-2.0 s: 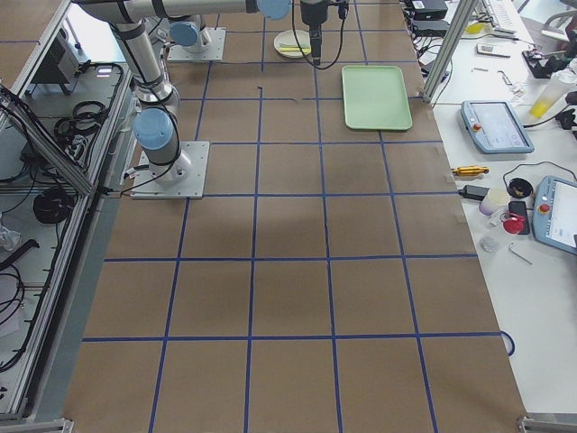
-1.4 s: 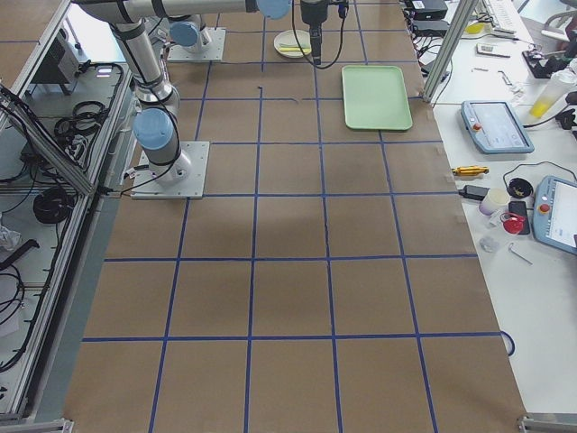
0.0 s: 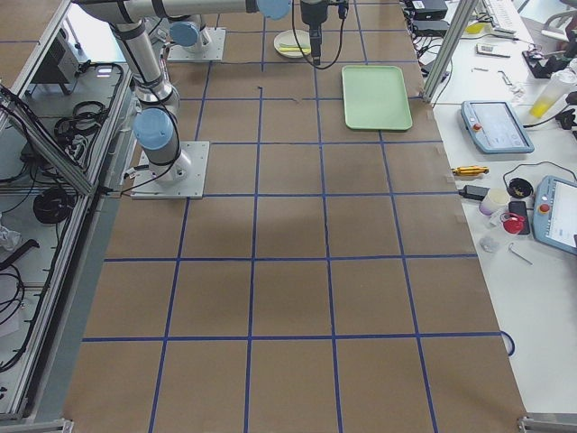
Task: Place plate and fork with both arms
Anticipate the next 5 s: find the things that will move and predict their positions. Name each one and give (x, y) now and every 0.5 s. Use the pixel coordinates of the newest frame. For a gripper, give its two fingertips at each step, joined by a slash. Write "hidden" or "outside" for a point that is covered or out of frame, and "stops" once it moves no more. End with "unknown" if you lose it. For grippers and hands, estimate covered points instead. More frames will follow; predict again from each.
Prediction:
white round plate: (294, 43) (294, 43) (294, 43) (294, 43) (294, 43) (294, 43) (305, 41) (319, 37) (337, 53) (355, 71) (371, 87)
yellow plastic fork: (294, 49) (294, 49) (294, 49) (294, 49) (294, 49) (294, 49) (305, 47) (319, 44) (337, 61) (354, 79) (369, 95)
pale green spoon: (294, 43) (294, 43) (294, 43) (294, 43) (294, 43) (294, 43) (305, 41) (319, 38) (336, 54) (353, 72) (368, 88)
robot's left gripper: outside outside outside/(299, 5) (296, 16)/(297, 26) (291, 25)/(292, 33) (290, 32)/(290, 33) (296, 27)/(296, 28) (312, 23)/(313, 23) (339, 34)/(339, 34) (361, 59)/(361, 59) (365, 73)/(365, 73)

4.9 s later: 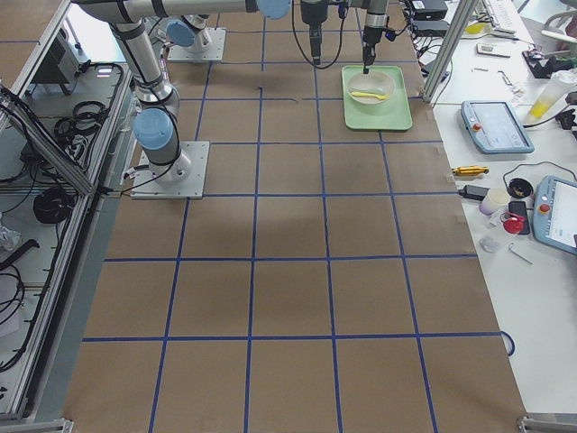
robot's left gripper: (365, 72)/(365, 72) (367, 76)/(367, 76) (368, 77)/(368, 77) (364, 63)/(367, 67) (341, 25)/(345, 36) outside/(319, 6) outside outside outside stops
robot's right gripper: (318, 48)/(317, 65) (318, 48)/(317, 65) (318, 48)/(317, 65) (318, 48)/(317, 65) (318, 48)/(317, 65) (317, 48)/(317, 65) (317, 50)/(316, 67) (327, 54)/(327, 72) (356, 64)/(358, 80) (370, 79)/(374, 94) (374, 87)/(374, 100)

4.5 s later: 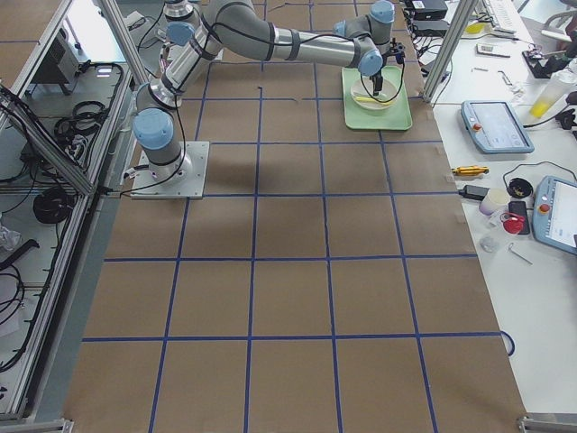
robot's right gripper: (371, 79)/(374, 95) (374, 87)/(374, 100) (375, 92)/(373, 102) (374, 95)/(372, 103) stops

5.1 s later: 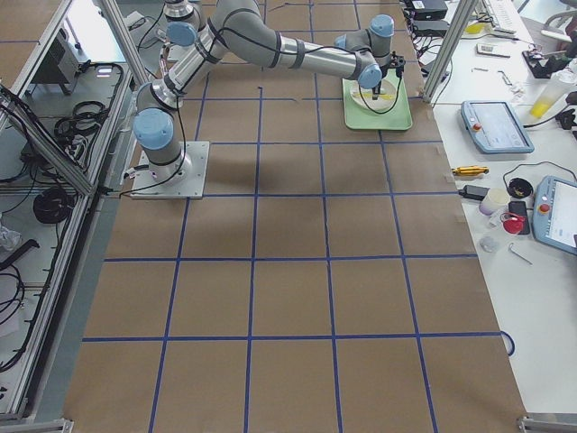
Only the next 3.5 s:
yellow plastic fork: (374, 97) (374, 105) (374, 114) stops
robot's right gripper: (374, 99)/(374, 100) (378, 103)/(378, 104) (373, 115)/(373, 117) (370, 113)/(372, 121) (366, 102)/(371, 117) (348, 85)/(352, 102) (315, 64)/(318, 82) (309, 58)/(311, 76)

